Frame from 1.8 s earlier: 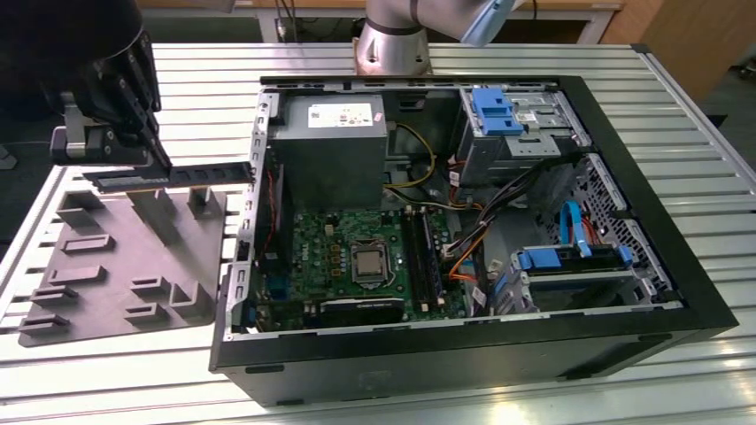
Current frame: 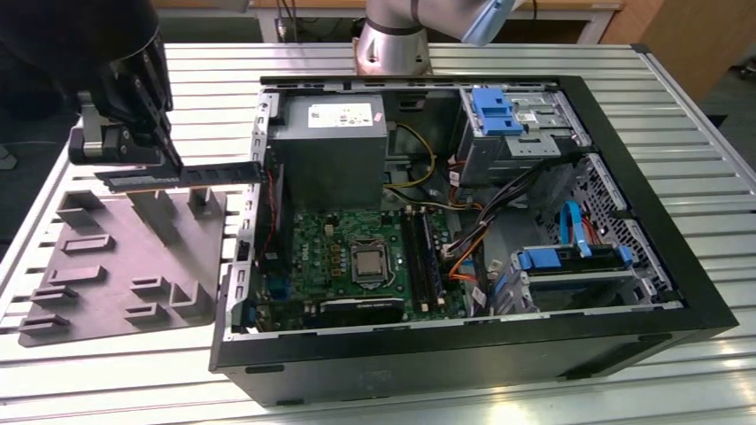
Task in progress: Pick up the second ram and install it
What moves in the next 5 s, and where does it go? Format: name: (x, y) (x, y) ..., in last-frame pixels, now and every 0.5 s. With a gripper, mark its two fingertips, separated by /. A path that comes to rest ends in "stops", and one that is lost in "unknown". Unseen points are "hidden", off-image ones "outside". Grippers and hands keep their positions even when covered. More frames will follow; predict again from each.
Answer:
dark blue RAM stick: (182, 176) (186, 176) (190, 176) (194, 176) (199, 176) (203, 175) (208, 175) (213, 175) (218, 175) (229, 175) (234, 175)
gripper: (167, 179)/(166, 180) (171, 178)/(170, 180) (174, 178)/(174, 180) (178, 178)/(178, 180) (183, 178)/(183, 180) (187, 178)/(187, 179) (193, 177)/(192, 179) (198, 177)/(198, 179) (203, 177)/(203, 179) (212, 177)/(212, 178) (221, 176)/(221, 178)

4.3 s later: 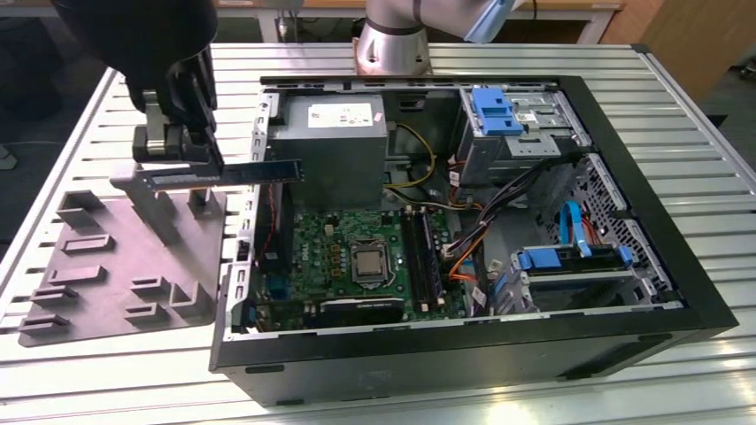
dark blue RAM stick: (221, 175) (232, 175) (237, 175) (242, 175) (246, 175) (250, 175) (254, 175) (257, 175) (258, 175) (260, 176) (267, 176)
gripper: (206, 177)/(206, 179) (218, 176)/(218, 178) (224, 176)/(224, 178) (229, 176)/(229, 178) (233, 176)/(233, 177) (237, 176)/(237, 177) (241, 176)/(241, 178) (244, 176)/(244, 178) stops

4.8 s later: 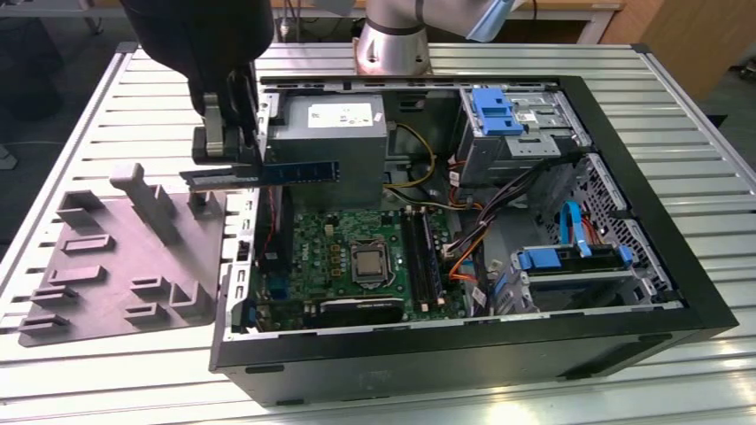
dark blue RAM stick: (261, 176) (276, 176) (285, 176) (289, 176) (292, 176) (295, 176) (297, 176) (302, 176) (307, 176) (312, 176) (315, 176)
gripper: (248, 177)/(248, 179) (251, 178)/(251, 179) (273, 178)/(273, 180) (277, 178)/(277, 179) (281, 178)/(281, 179) (283, 177)/(283, 179) (285, 177)/(285, 179) (288, 177)/(288, 179) (292, 177)/(292, 179) (298, 177)/(298, 178) (304, 176)/(304, 178)

